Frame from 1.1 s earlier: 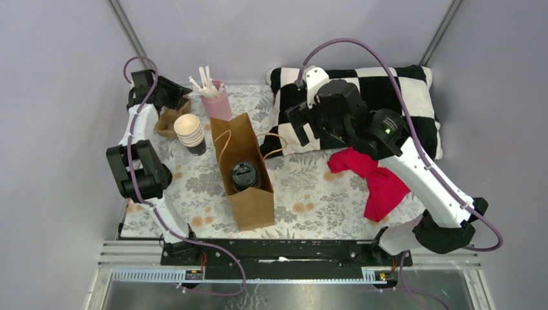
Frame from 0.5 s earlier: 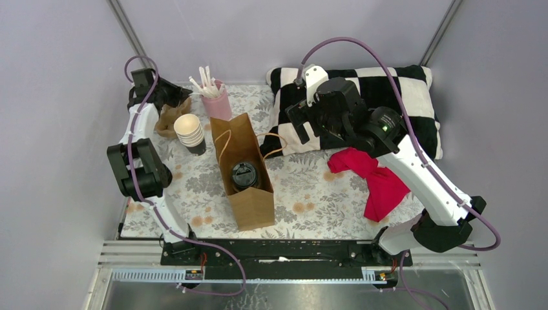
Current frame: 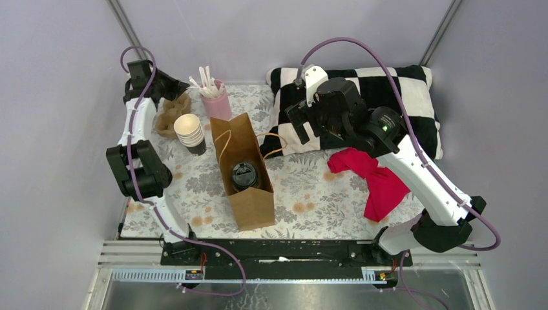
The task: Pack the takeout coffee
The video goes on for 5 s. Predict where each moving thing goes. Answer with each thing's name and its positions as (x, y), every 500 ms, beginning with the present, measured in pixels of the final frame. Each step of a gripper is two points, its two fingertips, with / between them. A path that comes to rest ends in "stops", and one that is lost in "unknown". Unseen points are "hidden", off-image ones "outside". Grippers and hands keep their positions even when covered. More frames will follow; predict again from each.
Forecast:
white wrapped straw: (202, 90) (197, 78) (197, 71) (208, 94) (215, 140) (225, 148) (235, 155) (242, 161) (235, 162) stops
robot's left gripper: (187, 85)/(187, 85) (180, 75)/(180, 75) (167, 57)/(167, 57) (182, 87)/(182, 87) (191, 137)/(191, 137) (192, 121)/(192, 121) (196, 119)/(199, 118) (193, 116)/(204, 111) (172, 95)/(194, 85) (158, 86)/(183, 75) (158, 86)/(182, 75)
robot's right gripper: (297, 126)/(323, 108) (295, 126)/(321, 108) (291, 124)/(317, 106) (288, 123)/(315, 106) (295, 128)/(323, 113) (299, 130)/(327, 118) (299, 132)/(327, 120) (299, 132)/(327, 120) (314, 115)/(346, 106) (326, 110)/(359, 103) (328, 109)/(361, 104)

